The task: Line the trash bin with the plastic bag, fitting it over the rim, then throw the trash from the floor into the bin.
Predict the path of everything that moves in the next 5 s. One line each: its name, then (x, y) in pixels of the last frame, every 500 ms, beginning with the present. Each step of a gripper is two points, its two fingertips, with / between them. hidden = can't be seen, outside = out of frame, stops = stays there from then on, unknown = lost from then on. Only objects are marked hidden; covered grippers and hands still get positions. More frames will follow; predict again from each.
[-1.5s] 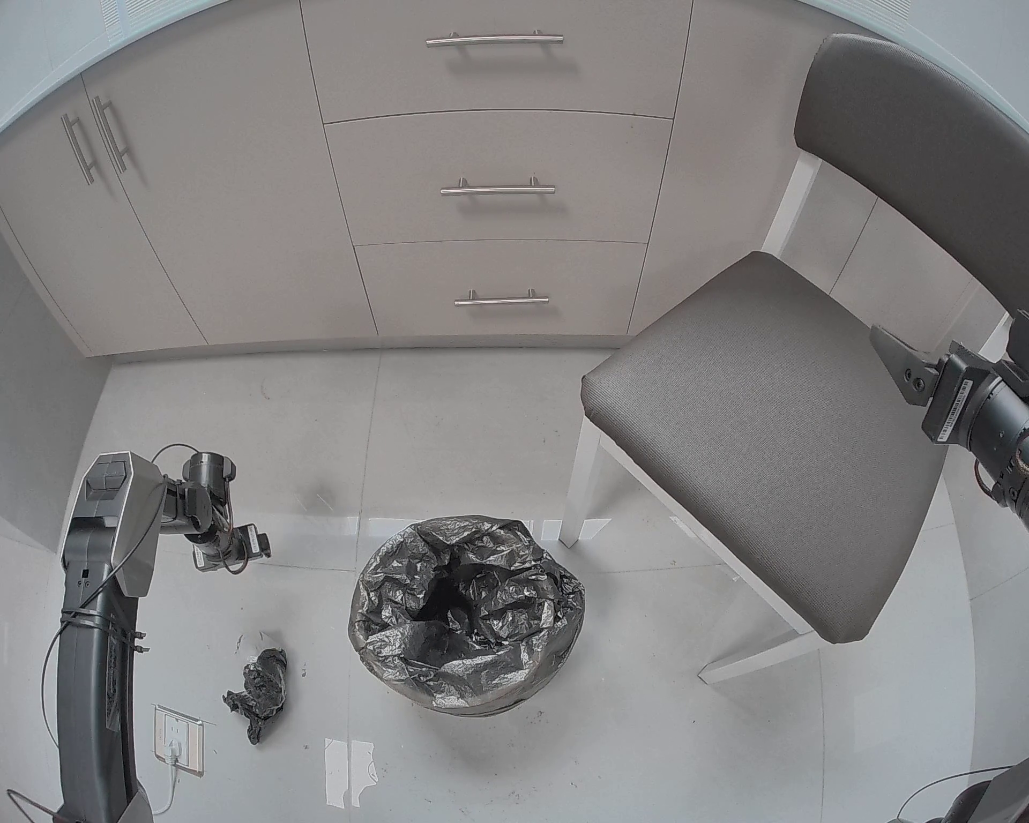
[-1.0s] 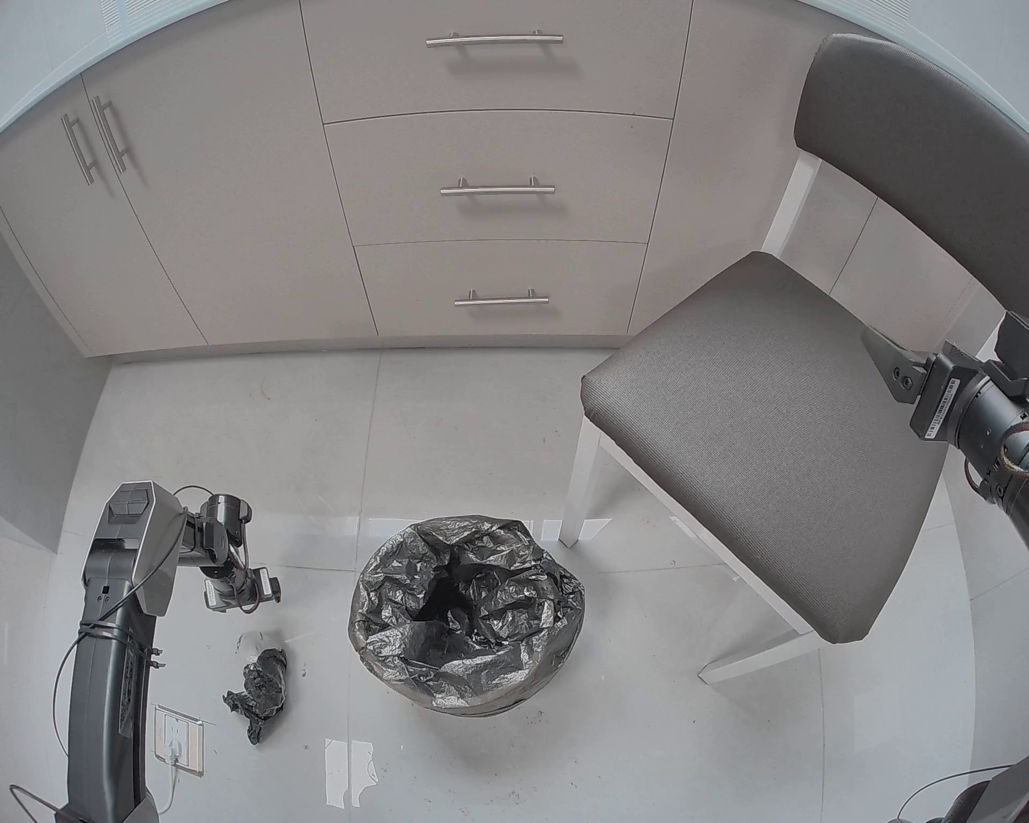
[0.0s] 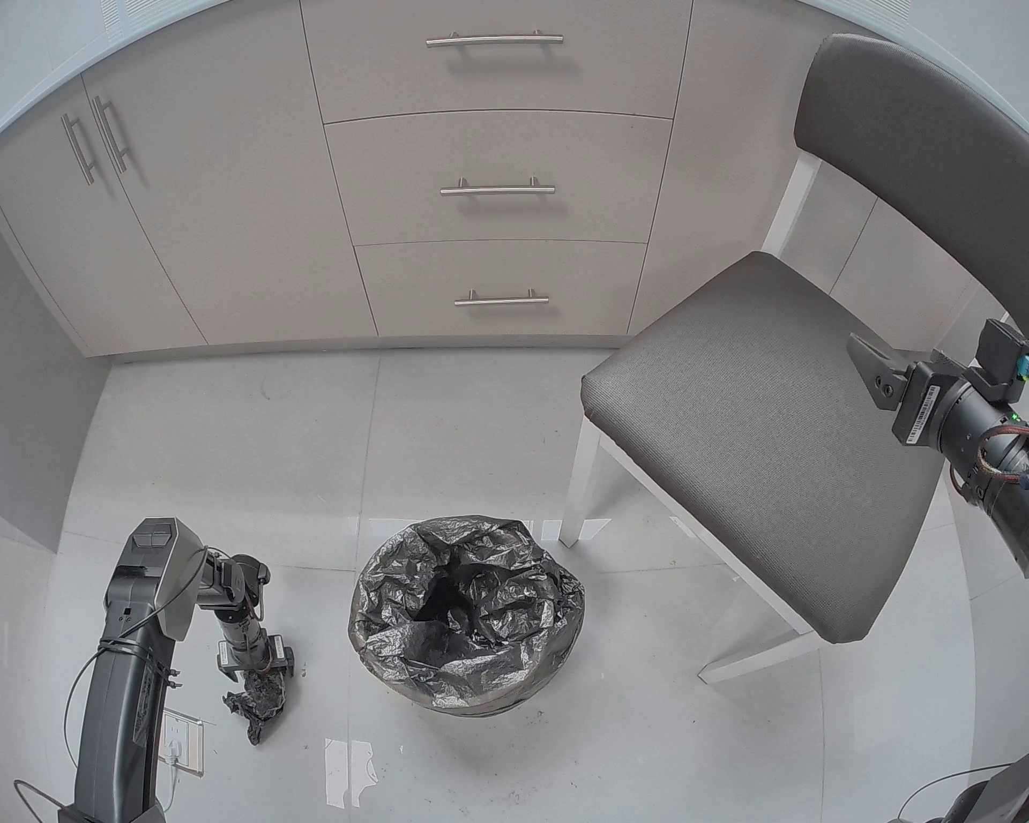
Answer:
crumpled black plastic trash: (259, 693) (250, 660) (242, 626) (248, 601) (312, 608) (378, 618) (422, 628) (429, 631) (435, 633) (439, 640) (438, 652)
robot's left gripper: (239, 679)/(290, 674) (261, 682)/(266, 681) (255, 663)/(260, 663) (253, 550)/(260, 550) (335, 527)/(345, 529) (431, 594)/(442, 596) (463, 596)/(472, 597) (479, 603)/(488, 605) (474, 603)/(483, 605) (431, 590)/(517, 611) (440, 591)/(498, 606)

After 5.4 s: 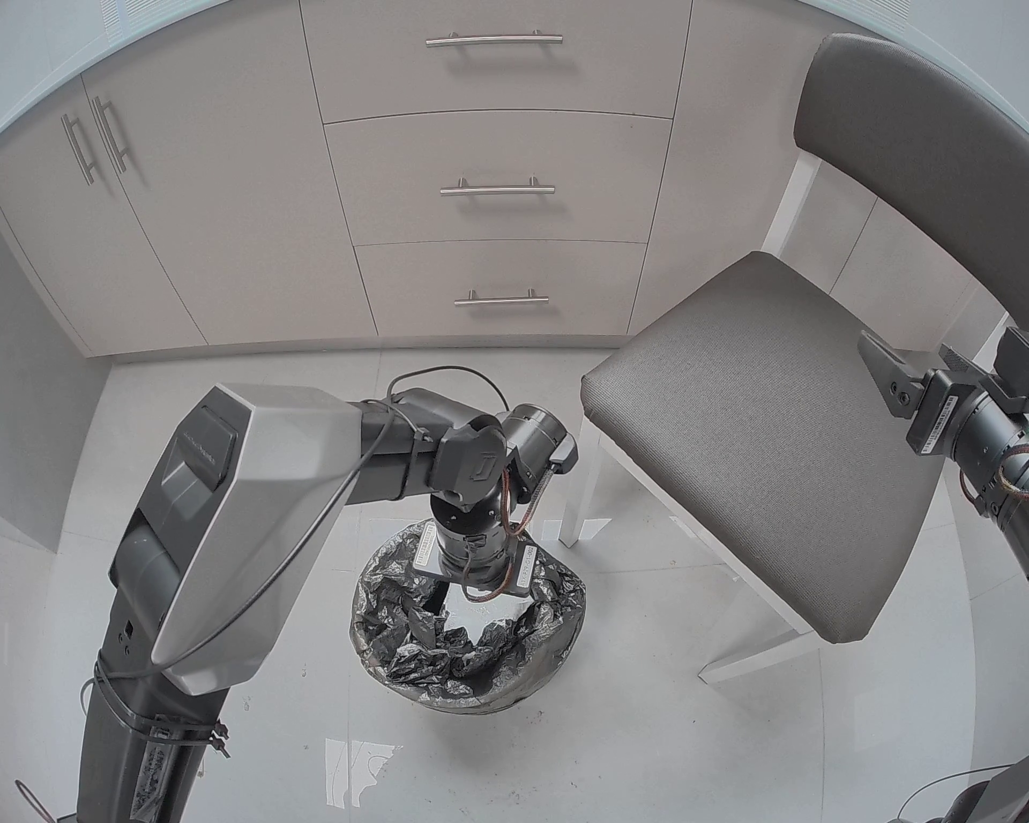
robot's left gripper: (478, 585)/(482, 586) (460, 593)/(464, 594) (480, 608)/(483, 608) (472, 634)/(475, 635) (465, 647)/(468, 648) (459, 627)/(462, 628) (423, 479)/(426, 481) (228, 391)/(232, 394) outside outside outside
robot's right gripper: (868, 328)/(945, 343) (867, 332)/(944, 345) (866, 328)/(942, 341) (868, 328)/(944, 341) (865, 333)/(942, 344) (862, 331)/(937, 341) (848, 351)/(925, 355) (844, 362)/(922, 363) (970, 389)/outside outside outside

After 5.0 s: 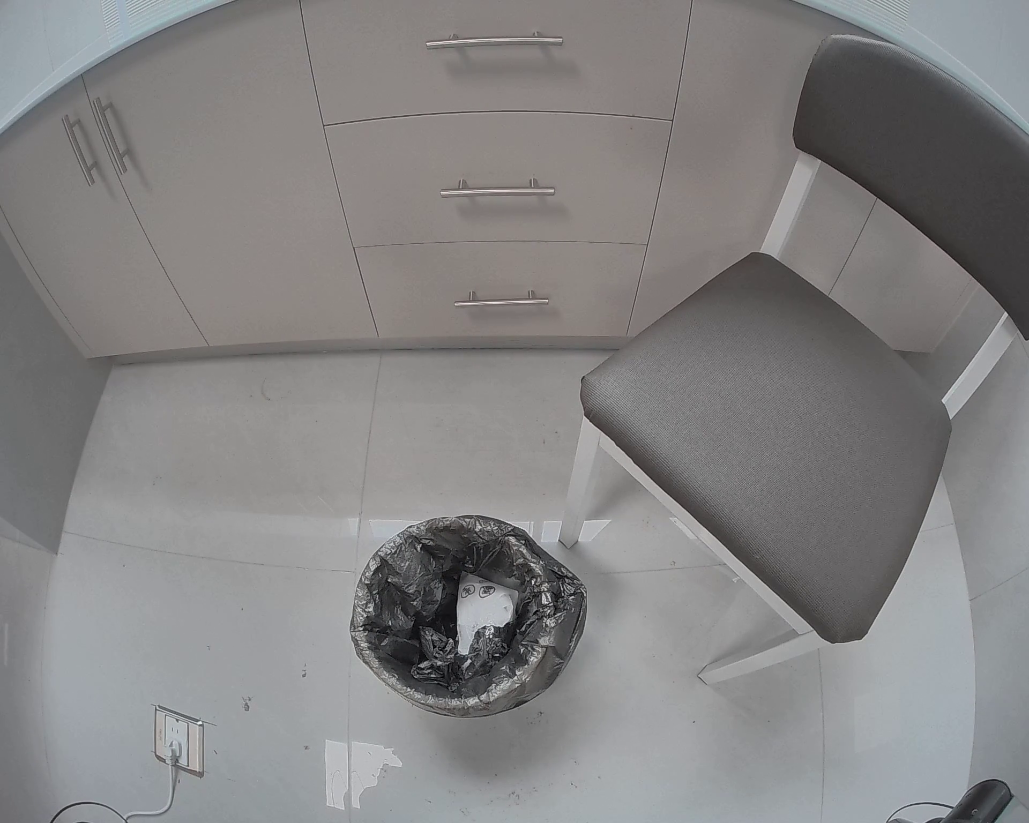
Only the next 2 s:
robot's left gripper: outside (42, 681)/(45, 683) (77, 708)/(80, 709) stops
robot's right gripper: outside outside outside outside (978, 680)/outside

